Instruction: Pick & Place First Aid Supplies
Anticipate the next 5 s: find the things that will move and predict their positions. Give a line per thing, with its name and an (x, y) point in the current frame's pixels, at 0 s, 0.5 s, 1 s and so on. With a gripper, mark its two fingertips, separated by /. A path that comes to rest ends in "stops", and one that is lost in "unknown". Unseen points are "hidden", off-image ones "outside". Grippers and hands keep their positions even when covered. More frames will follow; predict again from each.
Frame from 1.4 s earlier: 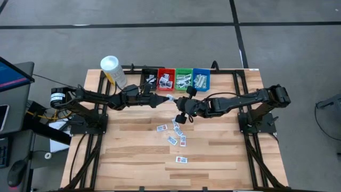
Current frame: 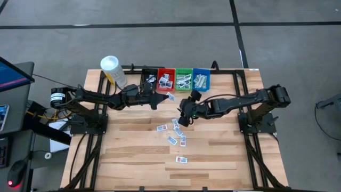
small white and blue packet: (170, 97) (156, 82) hidden hidden (149, 83) stops
robot's left gripper: (169, 96)/(169, 96) (163, 87)/(163, 87) (150, 79)/(150, 79) (148, 78)/(149, 79) (148, 89)/(149, 90) (155, 107)/(156, 109) stops
robot's right gripper: (178, 108)/(181, 102) (183, 118)/(186, 113) (184, 121)/(187, 117) (184, 119)/(187, 116) (182, 119)/(184, 116) (182, 123)/(184, 119) (181, 133)/(183, 129) (183, 142)/(185, 138) (185, 141)/(186, 137) (186, 140)/(186, 138) (184, 138)/(185, 138)

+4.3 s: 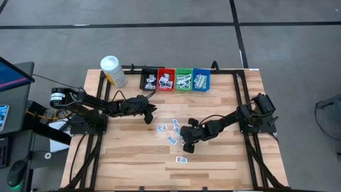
white packet with red and blue print: (183, 141) (183, 140) (182, 135) (176, 127) (170, 118) (165, 111) (165, 111) (165, 111) (160, 98) (156, 85) (152, 80)
robot's left gripper: (156, 107)/(157, 109) (156, 107)/(157, 109) (157, 106)/(158, 108) (162, 110)/(162, 111) (163, 112)/(163, 113) (163, 114)/(163, 115) (163, 113)/(163, 113) (163, 112)/(163, 112) (163, 111)/(163, 111) (160, 95)/(160, 95) (151, 79)/(151, 79)
robot's right gripper: (186, 141)/(186, 138) (186, 139)/(186, 139) (182, 132)/(182, 132) (177, 122)/(177, 122) (169, 112)/(169, 112) (165, 108)/(165, 108) (165, 109)/(165, 109) (165, 110)/(166, 108) (167, 120)/(169, 115) (170, 124)/(172, 120) (175, 130)/(177, 126)

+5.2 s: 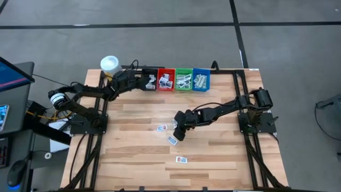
white packet with red and blue print: (182, 159) (182, 159) (182, 159) (182, 159) (182, 158) (178, 158) (167, 152) (163, 145) (162, 140) (161, 135) (161, 136)
robot's left gripper: (150, 78)/(151, 79) (154, 88)/(155, 89) (160, 114)/(160, 117) (159, 127)/(159, 130) (156, 136)/(156, 138) (154, 140)/(154, 142) (155, 139)/(155, 141) (156, 137)/(156, 137) (156, 136)/(157, 136) stops
robot's right gripper: (175, 130)/(177, 126) (179, 130)/(180, 126) (186, 161)/(185, 156) (183, 161)/(183, 157) (188, 160)/(188, 157) (183, 158)/(183, 158) (169, 153)/(169, 153) (165, 144)/(165, 144) (165, 140)/(165, 140) (164, 136)/(164, 136) (164, 137)/(164, 137)

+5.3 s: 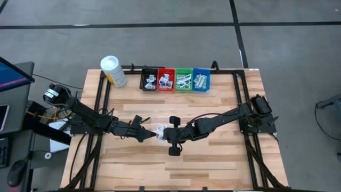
white packet with red and blue print: (161, 137) (161, 137) (161, 134) (161, 128) (161, 120) (158, 107) (149, 87) (147, 79) stops
robot's left gripper: (156, 134)/(157, 135) (157, 134)/(157, 134) (158, 129)/(158, 129) (159, 123)/(159, 123) (160, 115)/(160, 115) (158, 106)/(158, 106) (148, 81)/(149, 81) (143, 74)/(143, 74) (146, 77)/(147, 78) (157, 100)/(158, 102) (160, 111)/(160, 113)
robot's right gripper: (164, 137)/(164, 137) (164, 137)/(164, 137) (164, 138)/(164, 136) (164, 139)/(164, 132) (162, 131)/(164, 124) (162, 121)/(163, 115) (166, 116)/(168, 111) (167, 106)/(170, 101) (168, 108)/(171, 103) (173, 124)/(175, 120) (173, 121)/(174, 117)

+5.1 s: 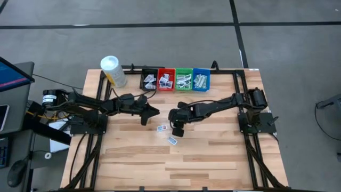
white packet with red and blue print: (175, 123) (175, 123) (174, 123) (172, 122) (167, 123) hidden hidden hidden (157, 119) hidden hidden
robot's left gripper: (160, 111)/(160, 113) (160, 111)/(160, 113) (159, 109)/(160, 111) (159, 109)/(160, 111) (159, 109)/(160, 111) (157, 111)/(158, 113) (155, 119)/(155, 120) (154, 122)/(154, 123) stops
robot's right gripper: (173, 122)/(174, 118) (174, 119)/(175, 115) (174, 124)/(174, 121) (175, 124)/(175, 123) (169, 124)/(169, 124) (163, 119)/(163, 119) (161, 116)/(161, 116) (160, 117)/(160, 117) (156, 117)/(156, 117) (154, 117)/(154, 117) (153, 117)/(153, 117)

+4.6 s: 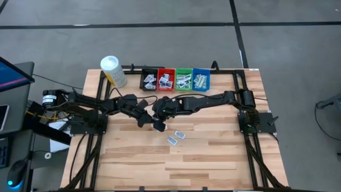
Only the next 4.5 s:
white packet with red and blue print: hidden hidden hidden (156, 111) (154, 99) (151, 89) (148, 80) (147, 77) stops
robot's left gripper: (156, 121)/(156, 122) (156, 122)/(156, 122) (156, 120)/(156, 120) (156, 113)/(156, 113) (154, 101)/(154, 101) (152, 88)/(152, 88) (148, 81)/(148, 81) (149, 75)/(150, 76) (148, 78)/(151, 80) (155, 83)/(157, 86)
robot's right gripper: (154, 117)/(154, 117) (153, 117)/(154, 116) (157, 120)/(158, 116) (163, 122)/(164, 117) (166, 119)/(166, 116) (184, 112)/(186, 109) (186, 116)/(188, 114) (183, 118)/(185, 116) (183, 119)/(184, 116) (180, 132)/(182, 129)

